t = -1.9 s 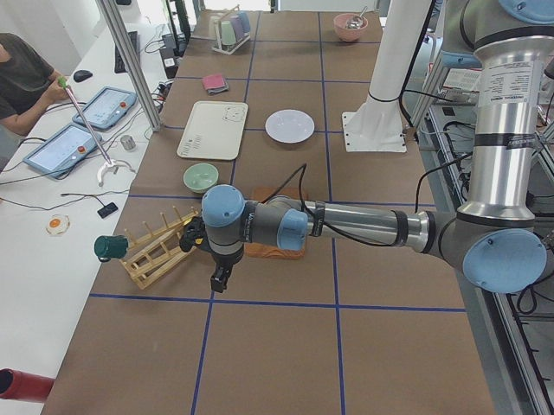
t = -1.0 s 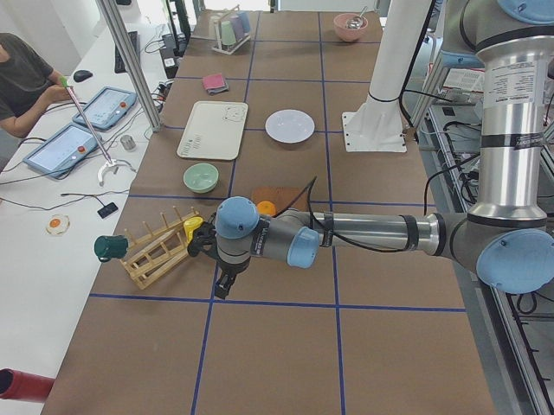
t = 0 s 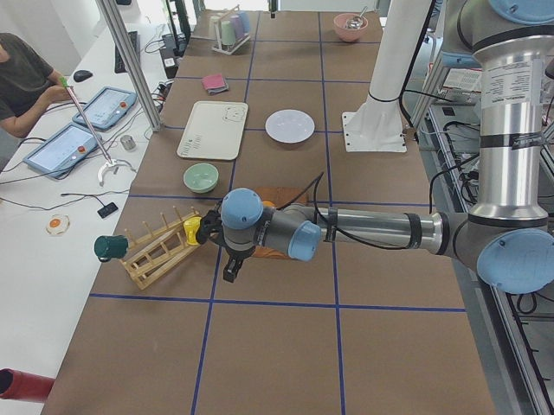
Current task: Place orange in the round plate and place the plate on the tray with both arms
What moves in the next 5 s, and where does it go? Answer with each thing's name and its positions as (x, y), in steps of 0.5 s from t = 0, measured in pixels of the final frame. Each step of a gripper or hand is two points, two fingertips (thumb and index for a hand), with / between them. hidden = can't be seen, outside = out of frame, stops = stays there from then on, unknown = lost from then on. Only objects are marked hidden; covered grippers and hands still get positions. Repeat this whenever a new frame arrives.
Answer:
orange: (267, 211) (267, 211) (267, 211) (267, 211) (267, 211) (267, 211) (267, 211) (267, 211) (269, 200) (275, 170) (280, 141)
robot's left gripper: (235, 270)/(247, 243) (254, 230)/(264, 208) (263, 216)/(273, 197) (258, 219)/(267, 201) (257, 218)/(266, 200) (260, 219)/(269, 201) (262, 222)/(271, 204) (264, 221)/(271, 206) (272, 199)/(276, 184) (279, 157)/(281, 144) (286, 133)/(287, 121)

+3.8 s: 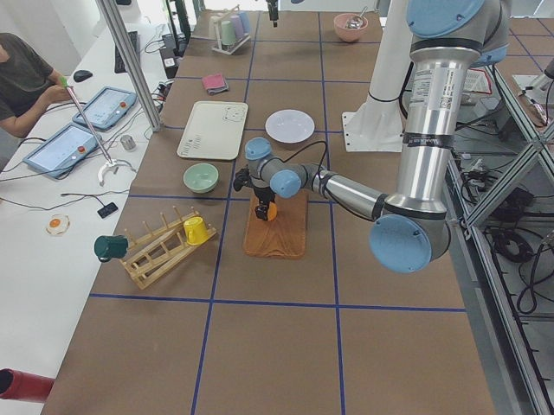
orange: (267, 211) (272, 181) (278, 152) (284, 122) (286, 123) (288, 124) (289, 126) (289, 127) (289, 128) (289, 128) hidden
robot's left gripper: (268, 214)/(275, 200) (273, 172)/(276, 158) (285, 139)/(287, 127) (286, 128)/(288, 118) (290, 128)/(292, 119) (289, 131)/(291, 121) (290, 132)/(293, 121) (286, 127)/(290, 114) (279, 133)/(285, 119) (263, 155)/(272, 140) (252, 168)/(263, 154)
robot's right gripper: (276, 28)/(273, 22) (276, 28)/(272, 22) (275, 28)/(271, 22) (275, 29)/(271, 23) (276, 30)/(271, 24) (276, 31)/(271, 25) (275, 33)/(270, 27) (268, 40)/(265, 34) (259, 58)/(258, 54) (261, 81)/(265, 81) (277, 91)/(282, 97)

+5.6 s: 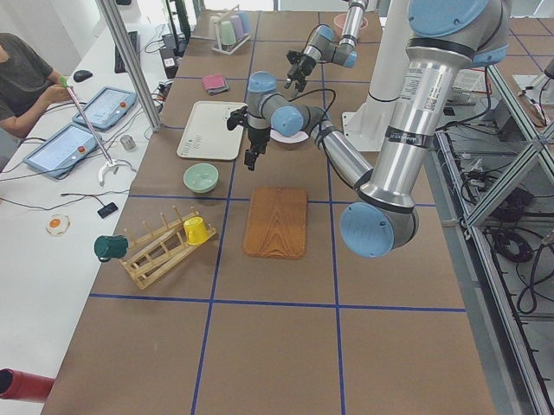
orange: hidden hidden hidden hidden hidden hidden (287, 129) (281, 131) (263, 126) (238, 118) (220, 117)
round white plate: (290, 126) (290, 126) (290, 126) (290, 126) (290, 127) (289, 128) (288, 129) (285, 129) (268, 125) (244, 117) (226, 115)
human hand on the right: (61, 80)/(69, 83) (61, 80)/(69, 83) (61, 80)/(69, 83) (61, 80)/(69, 83) (61, 80)/(69, 83) (61, 80)/(69, 83) (61, 80)/(69, 83) (61, 80)/(68, 83) (65, 77)/(73, 80) (72, 72)/(81, 77) (75, 71)/(85, 75)
robot's left gripper: (251, 170)/(262, 155) (252, 169)/(262, 154) (252, 168)/(262, 153) (252, 168)/(262, 153) (252, 169)/(262, 153) (252, 168)/(262, 153) (252, 167)/(262, 152) (252, 167)/(262, 152) (252, 166)/(262, 151) (252, 161)/(262, 146) (254, 157)/(264, 142)
robot's right gripper: (286, 89)/(293, 98) (289, 94)/(295, 102) (293, 96)/(297, 105) (290, 101)/(295, 109) (289, 106)/(294, 113) (289, 108)/(293, 114) (288, 110)/(291, 114) (289, 112)/(290, 112) (283, 104)/(284, 104) (262, 94)/(262, 94) (232, 104)/(232, 104)

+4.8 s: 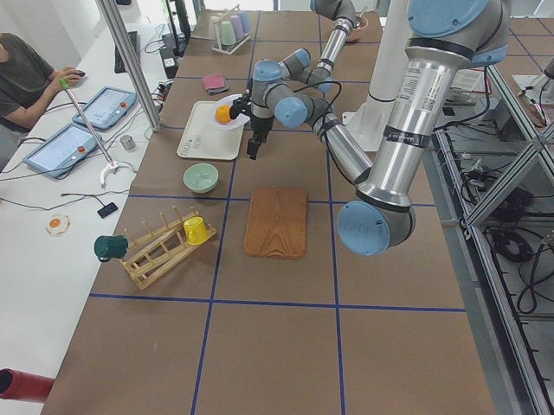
orange: (224, 114) (214, 120) (209, 125) stops
round white plate: (230, 112) (221, 119) (215, 123) stops
human hand on the right: (75, 70)/(85, 74) (75, 71)/(85, 76) (75, 72)/(85, 78) (76, 72)/(85, 78) (76, 73)/(86, 78) (76, 73)/(86, 78) (76, 73)/(86, 78) (75, 74)/(84, 78) (66, 77)/(74, 82) stops
robot's left gripper: (253, 159)/(263, 144) (254, 157)/(264, 141) (255, 156)/(264, 140) (256, 155)/(266, 139) (257, 161)/(269, 146) (254, 170)/(270, 156) (243, 189)/(262, 174) (230, 230)/(250, 211) (236, 262)/(251, 235) (238, 264)/(252, 237) (239, 265)/(253, 238)
robot's right gripper: (243, 99)/(243, 99) (229, 108)/(229, 108) (228, 108)/(230, 110) (240, 99)/(249, 110) (257, 96)/(264, 103) (255, 81)/(257, 81) (259, 46)/(255, 41) (274, 20)/(267, 14) (280, 15)/(273, 8) stops

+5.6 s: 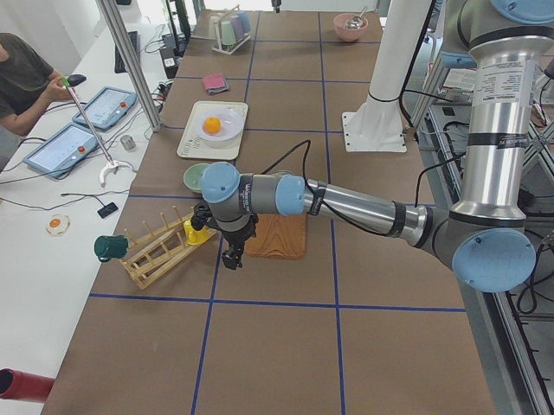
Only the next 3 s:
robot's left gripper: (239, 265)/(252, 238) (238, 261)/(251, 234) (236, 253)/(251, 227) (236, 253)/(252, 227) (236, 254)/(252, 228) (234, 260)/(249, 234) (233, 265)/(248, 239)

